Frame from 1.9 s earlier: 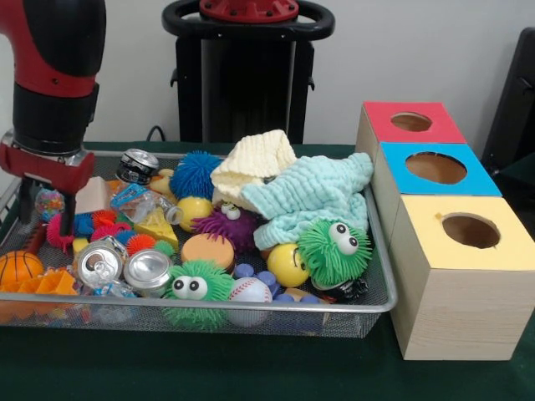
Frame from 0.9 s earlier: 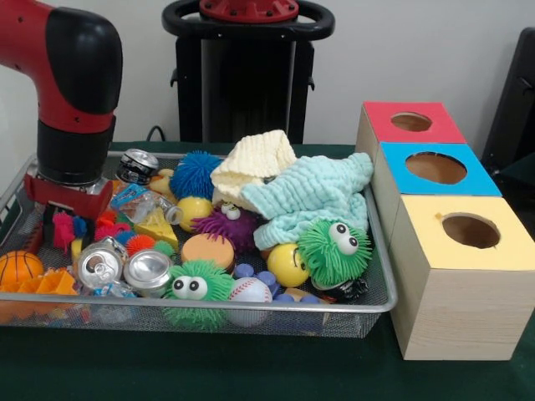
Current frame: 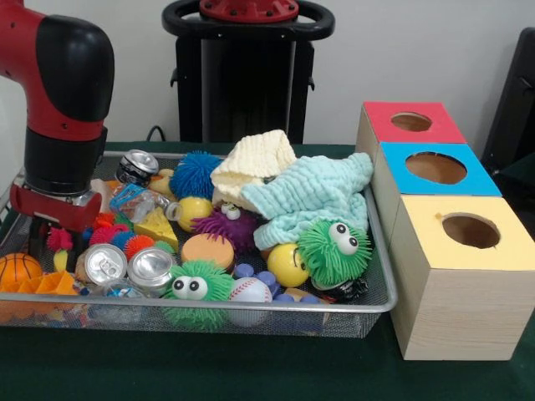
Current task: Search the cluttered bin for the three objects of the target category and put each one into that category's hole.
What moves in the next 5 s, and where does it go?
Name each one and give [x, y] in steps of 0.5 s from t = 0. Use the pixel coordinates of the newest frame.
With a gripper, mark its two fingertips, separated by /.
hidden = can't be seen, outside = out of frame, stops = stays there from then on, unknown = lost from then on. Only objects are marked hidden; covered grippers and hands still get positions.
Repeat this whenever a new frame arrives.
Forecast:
crumpled multicolored paper: [67, 306] [67, 306] [68, 306] [74, 305] [85, 302] [85, 290] stops
crushed silver and tan can: [102, 267] [102, 267] [103, 266] [109, 262] [125, 258] [115, 263] stops
crushed silver can: [152, 272] [152, 272] [153, 271] [158, 269] [169, 263] [164, 263] stops
gripper: [63, 270]/[34, 261] [63, 270]/[34, 261] [55, 270]/[54, 270] [67, 275]/[67, 275] [91, 276]/[91, 276] [116, 258]/[116, 258] [128, 224]/[127, 224] [124, 225]/[91, 216] [118, 229]/[87, 219] [110, 237]/[84, 225] [82, 231]/[62, 216]

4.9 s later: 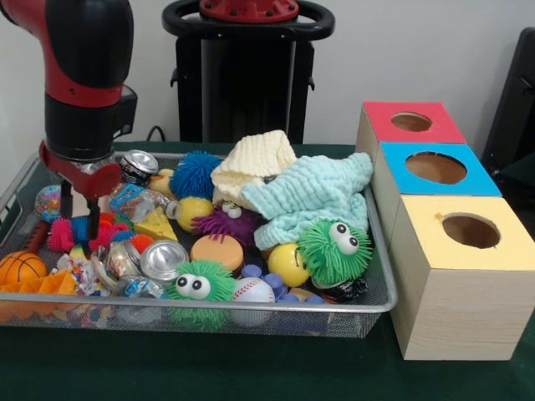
gripper: [86, 232]/[65, 217] [72, 231]/[55, 216] [58, 246]/[42, 231] [58, 243]/[41, 227] [60, 222]/[43, 205] [63, 212]/[44, 196] [44, 238]/[23, 220] [62, 256]/[38, 239] [97, 263]/[71, 246] [112, 271]/[84, 255] [115, 275]/[87, 259]

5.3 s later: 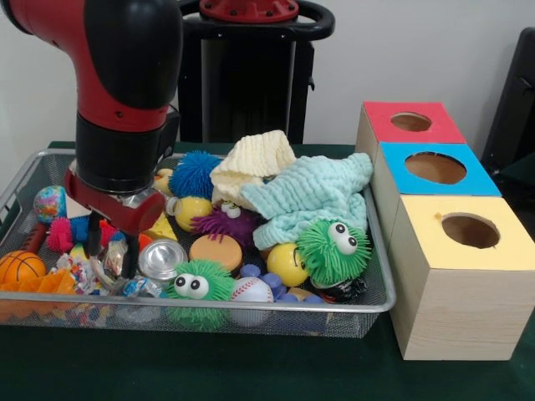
crumpled multicolored paper: [85, 290] [85, 290] [85, 290] [85, 291] [84, 297] [85, 304] [92, 300] [112, 265] [138, 212] [156, 182] [223, 175]
crushed silver and tan can: [115, 265] [115, 265] [115, 265] [116, 265] [116, 265] [116, 265] [119, 263] [121, 256] [108, 260] [99, 265] [97, 267]
gripper: [117, 272]/[89, 255] [119, 265]/[92, 248] [98, 261]/[73, 244] [71, 265]/[48, 247] [82, 301]/[60, 284] [86, 317]/[65, 301] [77, 311]/[77, 311] [95, 292]/[95, 292] [127, 222]/[126, 222] [140, 183]/[140, 183] [179, 179]/[178, 179]

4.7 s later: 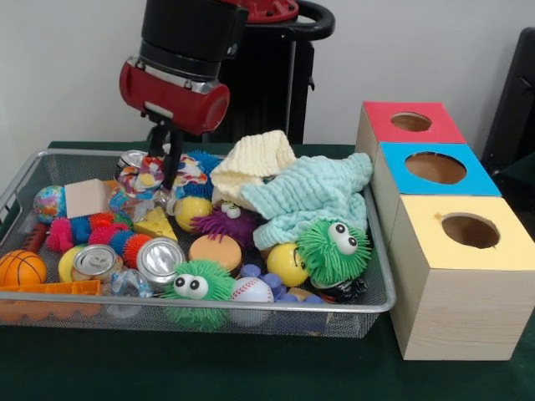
crumpled multicolored paper: [160, 176] [250, 174] [346, 153] [419, 116] [466, 125] [485, 184] [480, 229] [477, 242] [484, 231] [476, 216] [452, 212]
gripper: [150, 179]/[150, 178] [223, 180]/[223, 179] [337, 157]/[336, 157] [412, 119]/[411, 119] [463, 120]/[462, 120] [492, 190]/[491, 190] [477, 244]/[476, 243] [475, 256]/[474, 256] [486, 242]/[485, 241] [479, 222]/[478, 222] [450, 219]/[449, 219]

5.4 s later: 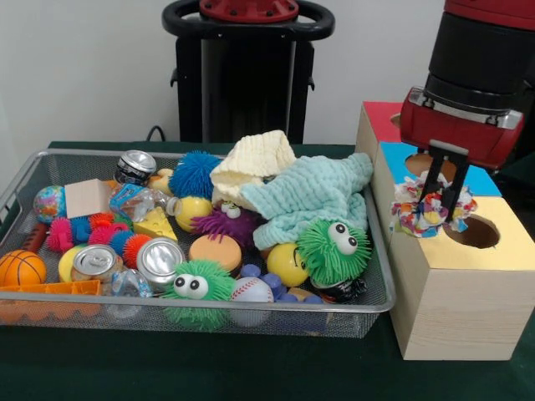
crumpled multicolored paper: [432, 206] [422, 198] [428, 200] [443, 198] [458, 196] [470, 197] [472, 203] [473, 211] [474, 221] [467, 245] hidden
gripper: [427, 213]/[427, 213] [416, 204]/[415, 204] [421, 206]/[420, 206] [436, 204]/[436, 204] [452, 202]/[451, 202] [467, 202]/[467, 202] [467, 211]/[467, 211] [467, 219]/[467, 219] [476, 237]/[476, 236] [446, 279]/[445, 279] [447, 281]/[446, 280]

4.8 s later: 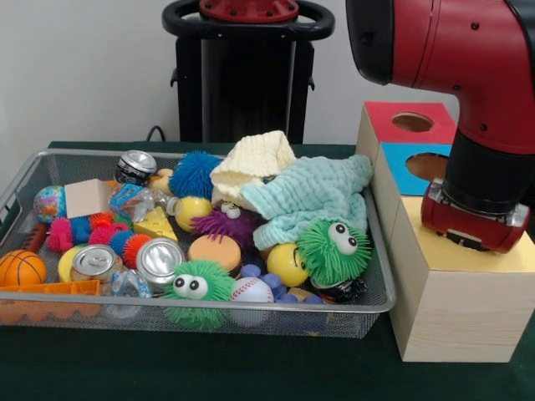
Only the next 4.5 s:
crumpled multicolored paper: [461, 261] hidden hidden hidden [468, 247] [470, 240] [470, 234] [470, 231] [470, 231] [468, 245]
gripper: [447, 280]/[446, 280] [449, 281]/[435, 276] [449, 281]/[435, 276] [450, 279]/[435, 274] [457, 271]/[438, 265] [464, 262]/[442, 254] [461, 249]/[452, 246] [457, 244]/[457, 244] [466, 244]/[448, 238] [475, 237]/[448, 228]

